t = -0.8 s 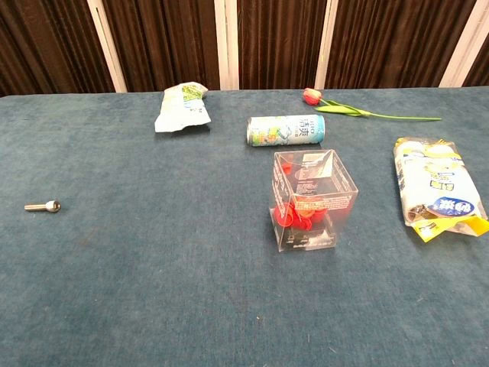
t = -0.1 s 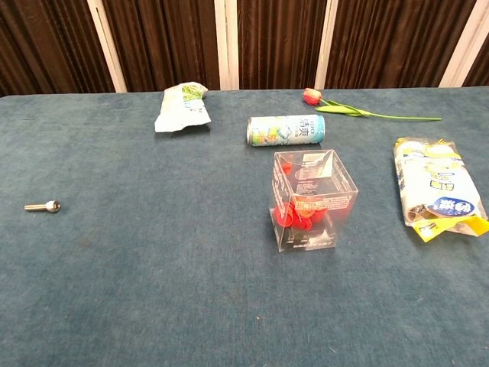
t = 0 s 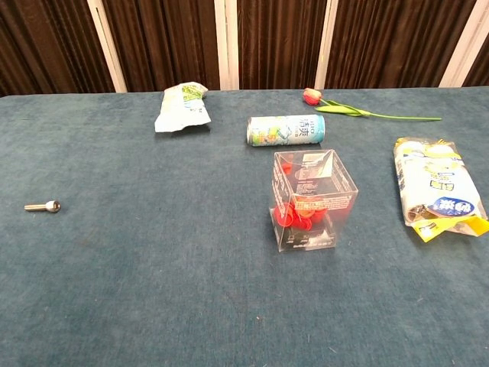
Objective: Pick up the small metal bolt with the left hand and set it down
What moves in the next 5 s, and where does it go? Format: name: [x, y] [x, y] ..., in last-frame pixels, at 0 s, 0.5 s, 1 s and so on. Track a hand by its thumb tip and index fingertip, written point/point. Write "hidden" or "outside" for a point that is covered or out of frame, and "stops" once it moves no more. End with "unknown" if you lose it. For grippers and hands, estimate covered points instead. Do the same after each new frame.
left robot hand: outside outside outside outside [3, 203]/[24, 174] [20, 211]/[34, 190] [31, 217]/[40, 201] [29, 215]/[35, 202] [29, 213]/[35, 202] [31, 209]/[36, 200] [32, 202]/[36, 194]

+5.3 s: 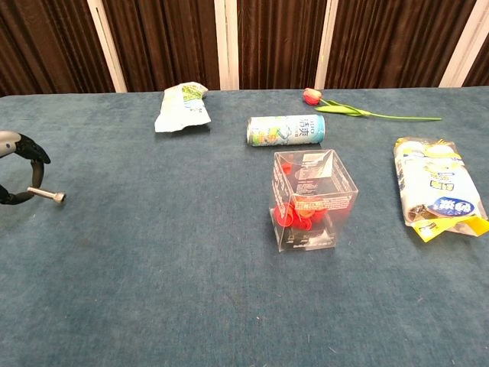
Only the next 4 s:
small metal bolt: [48, 194] [52, 191] [39, 184] [31, 183] [34, 188] stops
left robot hand: [32, 194]/[36, 187] [36, 189]/[41, 181] [23, 180]/[29, 172] [17, 177]/[24, 169] [24, 180]/[34, 172] [27, 182]/[68, 147] [7, 177]/[60, 127] outside outside

